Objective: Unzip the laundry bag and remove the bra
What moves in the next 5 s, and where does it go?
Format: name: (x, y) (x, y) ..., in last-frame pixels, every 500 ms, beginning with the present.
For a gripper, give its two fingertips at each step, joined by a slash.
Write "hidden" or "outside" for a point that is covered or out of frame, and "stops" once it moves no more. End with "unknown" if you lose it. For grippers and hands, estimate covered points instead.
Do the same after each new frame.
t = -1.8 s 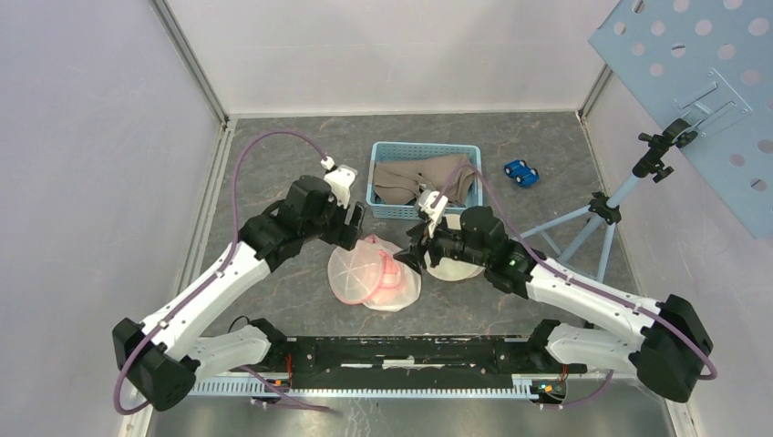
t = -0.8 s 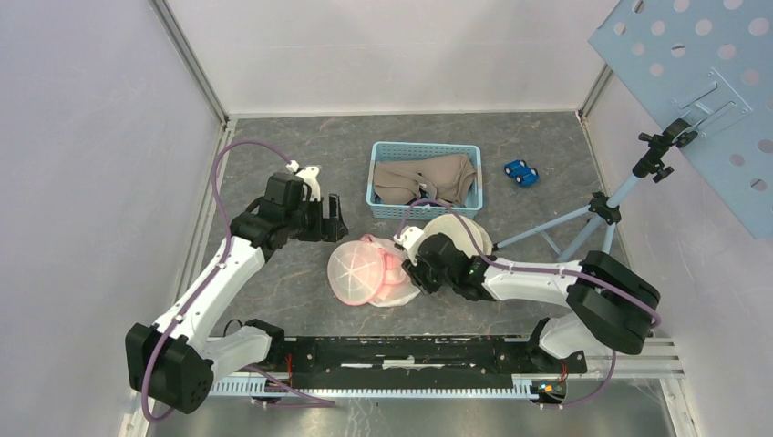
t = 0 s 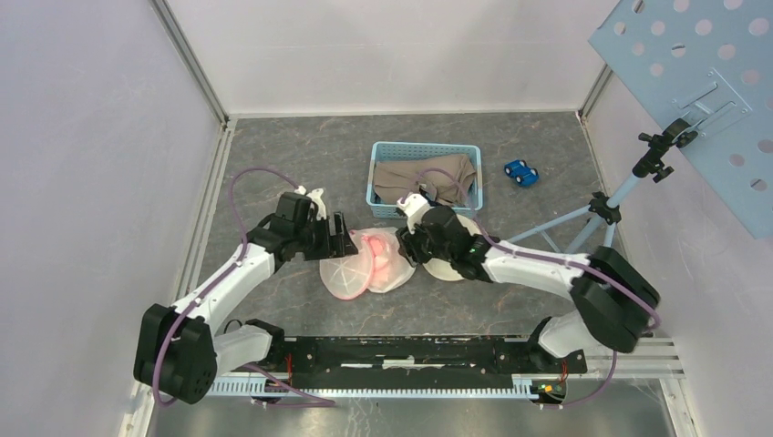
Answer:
robot's left gripper: (333, 253)/(356, 251) (355, 263)/(373, 257) (355, 245)/(374, 236) (341, 245)/(365, 238) (345, 263)/(372, 269) (358, 278)/(383, 299) (355, 267)/(379, 289) (350, 269)/(377, 290) (346, 263)/(373, 282) (355, 268)/(382, 287) (342, 249)/(373, 264)
robot's right gripper: (400, 251)/(411, 241) (409, 281)/(423, 268) (395, 298)/(411, 287) (378, 291)/(391, 283) (387, 275)/(401, 268) (408, 267)/(423, 260) (412, 268)/(427, 261) (409, 277)/(423, 270) stops

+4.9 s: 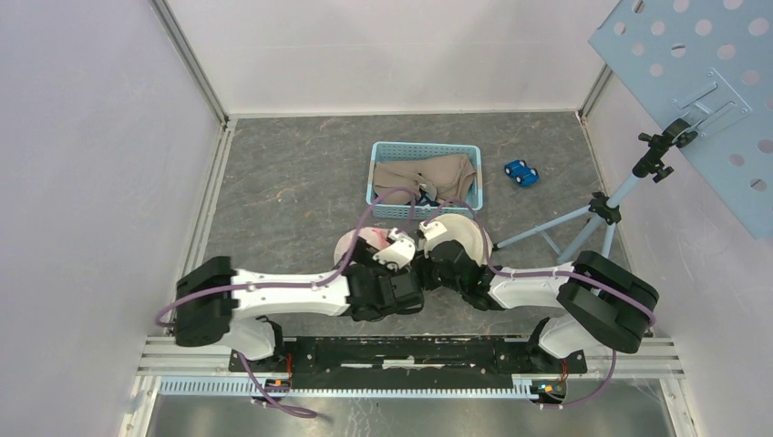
robot's left gripper: (346, 254)/(375, 270) (296, 216)/(333, 219) (352, 256)/(382, 275) (345, 267)/(372, 284) (331, 253)/(360, 266) (334, 250)/(362, 264) (317, 213)/(347, 223) (348, 241)/(376, 261) (329, 233)/(354, 250) (327, 221)/(333, 225) (344, 220)/(345, 220)

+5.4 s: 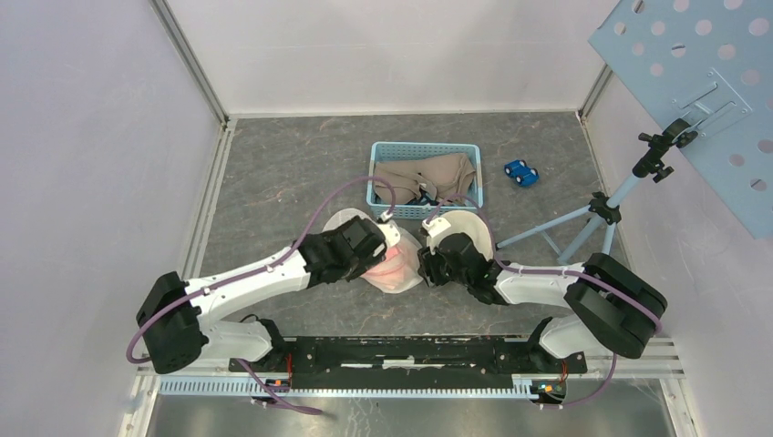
pink-trimmed mesh laundry bag: (374, 251) (372, 251) (380, 261) (386, 280) stops
pink bra: (384, 263) (386, 263) (386, 272) (399, 287) (405, 288) stops
robot's left gripper: (337, 238)/(352, 260) (335, 243)/(342, 260) (343, 239)/(343, 239) (346, 263)/(346, 263) (334, 245)/(341, 253) (319, 204)/(348, 225) (326, 223)/(359, 234) (365, 277)/(385, 288) (391, 294)/(403, 307) (392, 299)/(402, 312) (397, 303)/(397, 303)
robot's right gripper: (420, 270)/(431, 262) (422, 268)/(433, 261) (423, 267)/(434, 260) (424, 267)/(436, 259) (421, 256)/(435, 246) (411, 251)/(429, 236) (406, 279)/(421, 261) (414, 280)/(431, 264) (431, 282)/(449, 267) (443, 287)/(460, 275) (445, 287)/(461, 275)

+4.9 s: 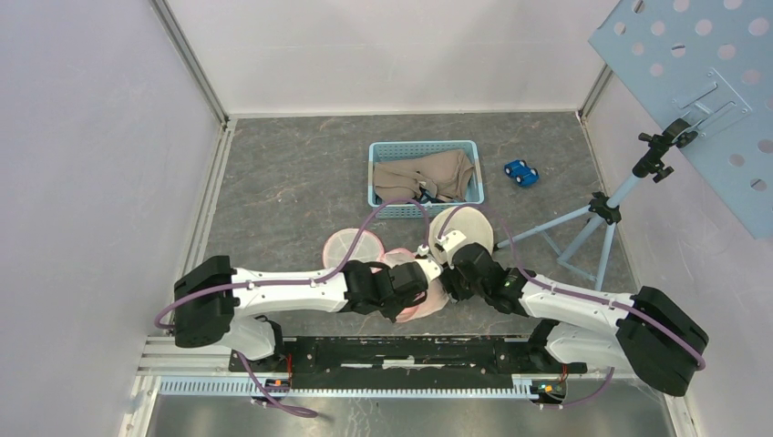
pink-trimmed mesh laundry bag: (385, 275) (388, 284) (386, 295) stops
pink bra: (407, 289) (408, 293) (399, 274) (396, 246) (395, 250) (396, 261) (397, 273) (393, 293) (393, 288) (397, 259) (400, 252)
robot's left gripper: (397, 303)/(397, 304) (396, 276)/(396, 276) (383, 241)/(383, 241) (385, 222)/(385, 222) (388, 242)/(388, 242) (390, 256)/(390, 256) (395, 265)/(395, 265) (400, 272)/(400, 272) (353, 218)/(379, 235) (358, 243)/(387, 263) (363, 234)/(391, 255)
robot's right gripper: (445, 287)/(461, 275) (444, 285)/(460, 273) (443, 285)/(459, 273) (440, 285)/(457, 271) (423, 263)/(438, 239) (422, 271)/(432, 240) (414, 271)/(418, 236) (407, 273)/(407, 255) (411, 249)/(411, 249) (423, 226)/(423, 226) (423, 224)/(423, 224)

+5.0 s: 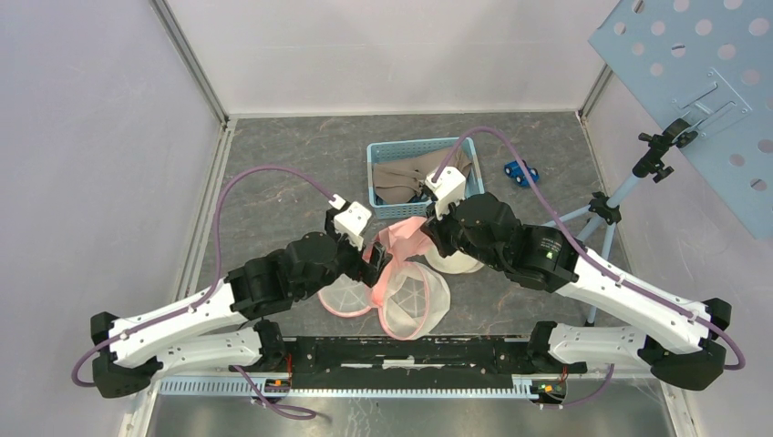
pink bra: (400, 252) (390, 266) (385, 276) (399, 271) (389, 265) (389, 284) (391, 299) (399, 280) (409, 210) (396, 176) (399, 174)
robot's left gripper: (363, 233)/(391, 253) (362, 231)/(362, 231) (374, 246)/(374, 246) (364, 235)/(391, 263) (380, 239)/(401, 260) (395, 267)/(395, 267) (405, 276)/(405, 276) (366, 227)/(392, 249) (340, 212)/(372, 223) (339, 218)/(372, 227) (336, 219)/(368, 229)
robot's right gripper: (423, 225)/(423, 225) (417, 243)/(417, 243) (415, 247)/(415, 247) (422, 234)/(422, 234) (412, 235)/(412, 235) (413, 259)/(427, 228) (413, 275)/(416, 259) (416, 248)/(416, 248) (429, 189)/(429, 189) (418, 154)/(418, 154) (429, 153)/(429, 153)

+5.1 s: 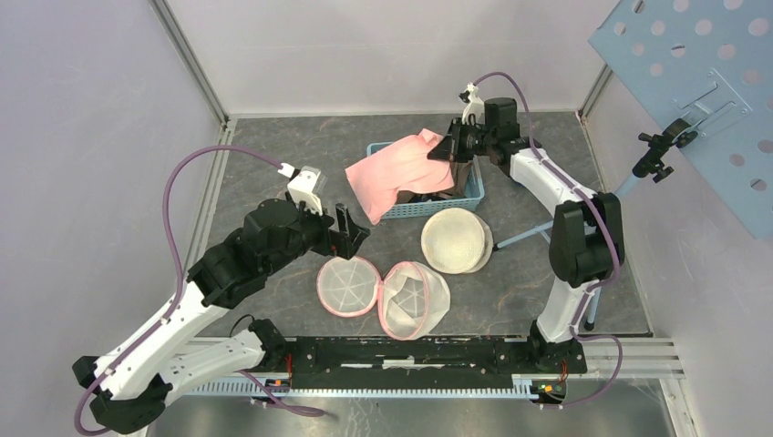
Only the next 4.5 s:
pink bra: (400, 174) (416, 164) (418, 166) stops
robot's left gripper: (336, 219)/(368, 229) (335, 221)/(367, 231) (333, 221)/(366, 230) (339, 207)/(374, 217) (357, 175)/(386, 180) (390, 163)/(409, 165) (383, 165)/(408, 164) (384, 165)/(411, 164) (370, 140)/(401, 138) (316, 233)/(347, 227)
robot's right gripper: (431, 155)/(431, 155) (451, 150)/(451, 150) (451, 162)/(457, 164) (463, 140)/(477, 140) (458, 144)/(467, 142) (457, 155)/(467, 154) (451, 163)/(470, 162) (446, 163)/(465, 161) (434, 142)/(456, 135) (427, 238)/(445, 227)

